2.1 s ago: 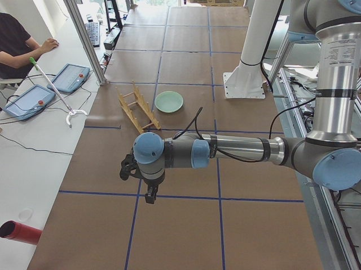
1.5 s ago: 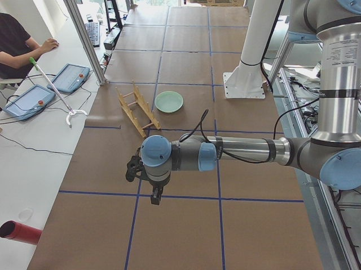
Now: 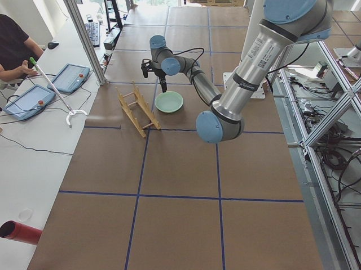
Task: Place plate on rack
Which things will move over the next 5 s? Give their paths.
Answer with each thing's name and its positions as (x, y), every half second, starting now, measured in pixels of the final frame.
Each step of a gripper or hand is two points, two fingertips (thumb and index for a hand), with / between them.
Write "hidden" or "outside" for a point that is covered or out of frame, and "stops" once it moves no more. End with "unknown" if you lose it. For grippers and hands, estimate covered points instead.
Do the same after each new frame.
light green plate: (169, 102) (169, 102) (169, 102) (169, 102) (169, 102) (169, 101) (166, 96) (159, 86) (149, 80) (135, 78) (122, 75)
black robot gripper: (164, 92)/(165, 90) (166, 95)/(167, 92) (167, 96)/(168, 93) (169, 97)/(169, 93) (170, 96)/(170, 93) (169, 94)/(169, 92) (165, 87)/(165, 85) (158, 76)/(158, 73) (147, 71)/(147, 69) (134, 71)/(134, 69) (120, 71)/(121, 69)

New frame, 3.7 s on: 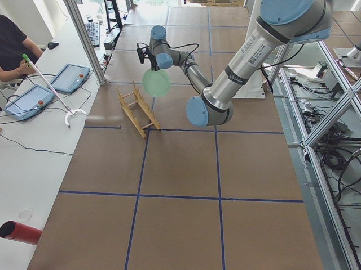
light green plate: (156, 82) (143, 79) (130, 77) (117, 74) (119, 77) (122, 81) (124, 84) (125, 87) stops
black robot gripper: (155, 71)/(155, 69) (142, 71)/(142, 69) (128, 71)/(129, 69) (115, 71)/(116, 69) (116, 74)/(117, 72) (118, 77)/(119, 74) (119, 80)/(121, 77) (120, 83)/(122, 80) (121, 85)/(122, 82) stops
person's hand: (25, 60)/(34, 68) (27, 61)/(35, 68) (28, 62)/(35, 68) (30, 64)/(36, 68) stops

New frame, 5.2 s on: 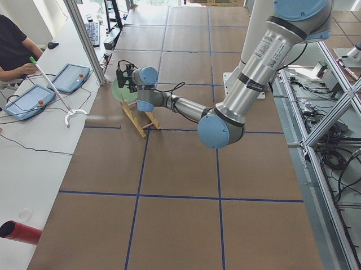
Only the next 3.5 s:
black robot gripper: (121, 88)/(123, 83) (121, 132)/(123, 127) (121, 176)/(124, 171) (127, 198)/(130, 193) (138, 201)/(140, 196) (149, 204)/(150, 199) (154, 205)/(155, 200) (154, 204)/(154, 199)

